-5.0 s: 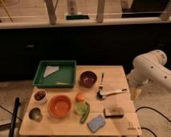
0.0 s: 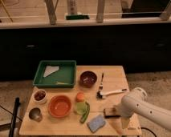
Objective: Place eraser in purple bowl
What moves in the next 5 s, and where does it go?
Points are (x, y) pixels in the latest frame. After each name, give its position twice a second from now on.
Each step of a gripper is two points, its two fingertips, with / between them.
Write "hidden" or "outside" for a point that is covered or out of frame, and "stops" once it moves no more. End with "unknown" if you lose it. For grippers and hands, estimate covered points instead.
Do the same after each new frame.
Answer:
black and beige eraser: (114, 113) (114, 113) (114, 113) (114, 113) (114, 114) (114, 114) (115, 114) (116, 113) (117, 113) (118, 113) (119, 112)
robot's right gripper: (124, 128)/(115, 108) (124, 128)/(115, 108) (124, 129)/(115, 109) (124, 129)/(115, 109) (124, 130)/(115, 110) (124, 130)/(115, 110) (124, 130)/(115, 110) (121, 129)/(114, 111) (117, 122)/(115, 116) (117, 117)/(117, 116) (120, 113)/(120, 111)

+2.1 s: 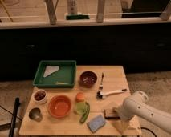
black and beige eraser: (114, 114) (114, 114) (115, 114) (116, 113) (117, 113) (118, 113) (118, 111) (116, 108) (113, 104) (110, 101) (107, 97)
robot's right gripper: (124, 130)/(115, 110) (124, 130)/(115, 111) (123, 130)/(115, 110) (120, 127)/(114, 112) (117, 120)/(115, 117) (118, 116)/(117, 115) (121, 112)/(120, 111) (119, 106)/(118, 105) (115, 101)/(114, 100) (111, 97)/(111, 96) (107, 93)/(107, 92)

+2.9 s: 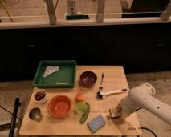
black and beige eraser: (119, 112) (116, 109) (113, 105) (111, 101) (108, 98) (105, 94) (103, 90) (100, 87) (97, 83) (94, 80) (92, 76)
robot's right gripper: (120, 113)/(120, 111) (119, 108)/(118, 107) (116, 103)/(115, 102) (112, 98)/(111, 97) (108, 94)/(108, 93) (105, 90)/(104, 89) (102, 87)/(101, 86) (99, 84)/(99, 83) (96, 80)/(96, 79) (93, 78)/(93, 77) (92, 77)/(92, 76)

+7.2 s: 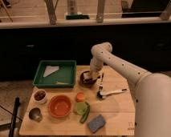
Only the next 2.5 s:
black and beige eraser: (92, 76) (92, 76) (92, 76) (91, 76) (89, 78) (89, 79)
robot's right gripper: (92, 77)/(92, 76) (93, 77)/(92, 76) (93, 79)/(91, 74) (95, 83)/(89, 70) stops

